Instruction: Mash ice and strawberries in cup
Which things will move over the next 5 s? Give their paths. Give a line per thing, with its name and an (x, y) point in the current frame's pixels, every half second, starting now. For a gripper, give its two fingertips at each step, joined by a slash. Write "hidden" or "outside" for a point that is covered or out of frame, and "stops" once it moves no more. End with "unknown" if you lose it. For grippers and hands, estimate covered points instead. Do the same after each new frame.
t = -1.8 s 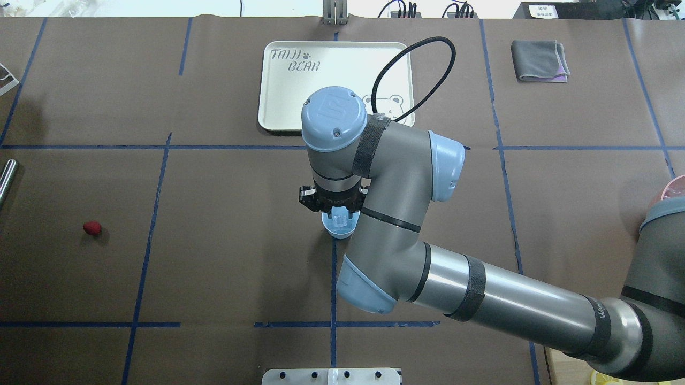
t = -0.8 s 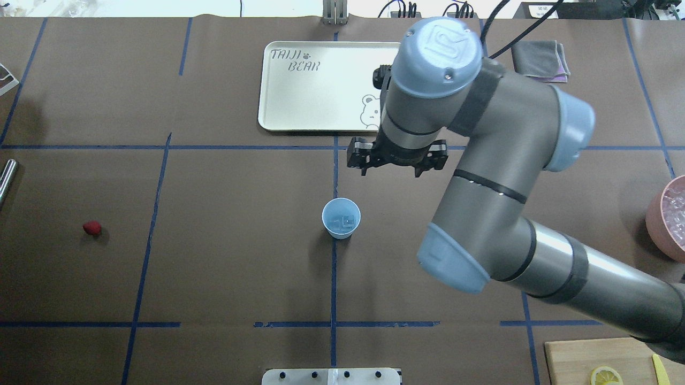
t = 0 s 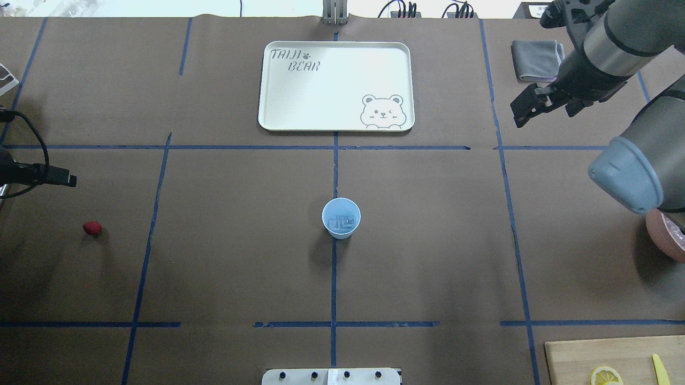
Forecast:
robot's left gripper: (38, 181)/(77, 183) (73, 203)/(110, 206) (71, 214)/(106, 217) (76, 219)/(108, 222) (81, 221)/(108, 224) (83, 221)/(107, 224) (83, 221)/(107, 224) (84, 222)/(106, 225) (86, 225)/(106, 227) (88, 225)/(106, 227) (93, 227)/(105, 228)
robot's right gripper: (519, 124)/(566, 114) (552, 125)/(599, 113) (553, 126)/(599, 114) (552, 127)/(599, 116) (553, 129)/(600, 117) (553, 129)/(600, 118) (553, 128)/(599, 117) (553, 128)/(600, 117) (555, 126)/(602, 116) stops

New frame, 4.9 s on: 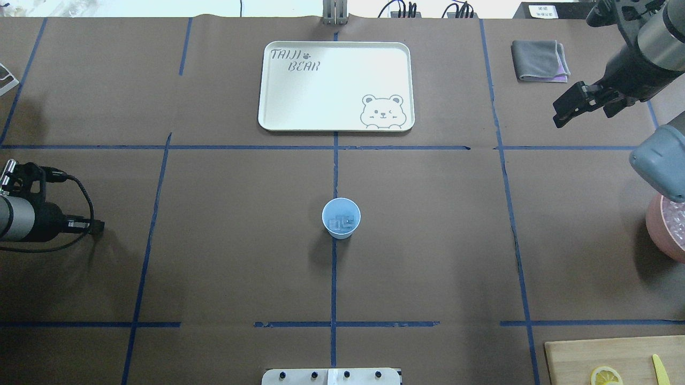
red strawberry: (93, 228) (98, 237) (141, 224) (262, 222) (326, 217) hidden (338, 219) (337, 222) stops
robot's left gripper: (91, 225)/(104, 227) (96, 234)/(108, 236) (139, 221)/(154, 222) (252, 220)/(268, 219) (325, 215)/(340, 214) (335, 218)/(350, 217) (335, 218)/(350, 218) (331, 216)/(352, 215) (319, 209)/(352, 207) (251, 192)/(296, 193) (178, 165)/(223, 171)
robot's right gripper: (557, 124)/(604, 114) (560, 121)/(607, 112) (575, 117)/(622, 109) (626, 118)/(673, 106) (662, 124)/outside (663, 124)/outside (662, 124)/outside (662, 124)/outside (663, 124)/outside outside outside

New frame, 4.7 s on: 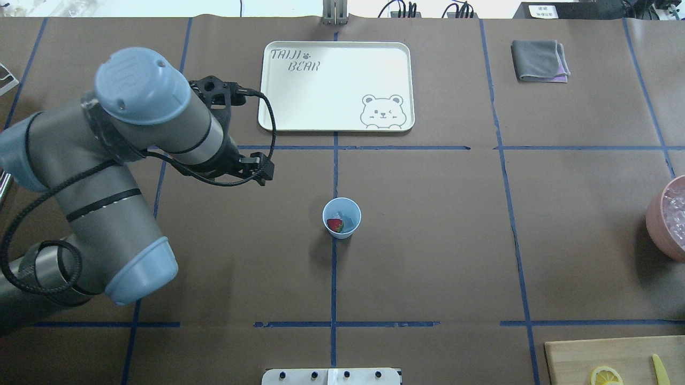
robot's left gripper: (217, 178)/(262, 182) (140, 155)/(184, 163) (53, 142)/(96, 154) outside/(28, 143) outside/(5, 150) outside/(1, 159) outside/(14, 171) outside/(19, 177) outside/(19, 178) outside/(23, 181) outside/(25, 183)

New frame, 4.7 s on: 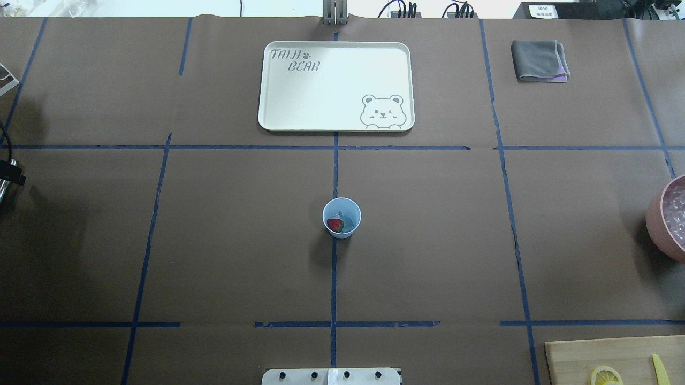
steel muddler with black tip: (2, 190) (2, 190) (3, 192) (6, 194) (9, 168) (28, 121) (75, 81) (150, 87) (224, 103) (276, 125) (303, 141)
robot's left gripper: outside/(25, 182) outside/(24, 184) (4, 182)/(19, 184) (13, 180)/(24, 181) (20, 144)/(30, 146) (33, 93)/(45, 96) (86, 53)/(96, 59) (145, 47)/(153, 54) (241, 77)/(248, 86) (275, 97)/(282, 106) (300, 116)/(307, 125)

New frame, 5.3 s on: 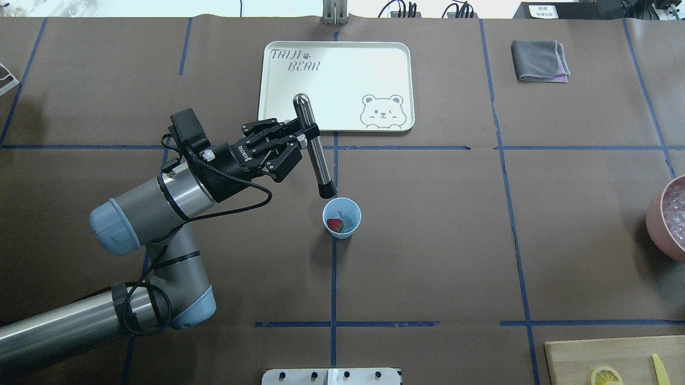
steel muddler with black tip: (315, 147) (322, 156) (329, 167) (334, 175) (335, 177) (337, 180) (338, 181) (338, 182) (337, 182) (338, 181) (332, 172)
robot's left gripper: (312, 120)/(319, 128) (319, 128)/(327, 136) (327, 140)/(335, 149) (332, 153)/(340, 161) (336, 155)/(344, 163) (335, 156)/(344, 164) (338, 157)/(347, 165) (338, 158)/(346, 165) (337, 158)/(346, 166) (337, 159)/(345, 166) (344, 151)/(352, 159)

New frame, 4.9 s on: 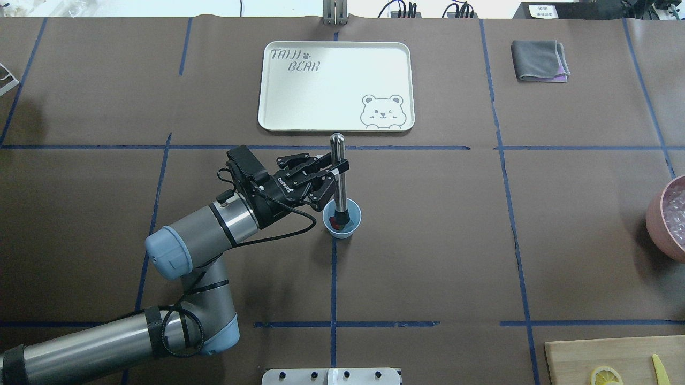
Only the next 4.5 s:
steel muddler with black tip: (339, 180) (311, 146) (283, 113) (214, 93) (114, 110) (47, 161) (8, 186) (1, 185) stops
robot's left gripper: (341, 155)/(349, 163) (351, 127)/(361, 135) (316, 82)/(326, 89) (217, 59)/(226, 63) (119, 78)/(128, 79) (55, 139)/(65, 138) (15, 171)/(25, 170) (0, 178)/(10, 178) outside/(7, 178) outside/(5, 181)

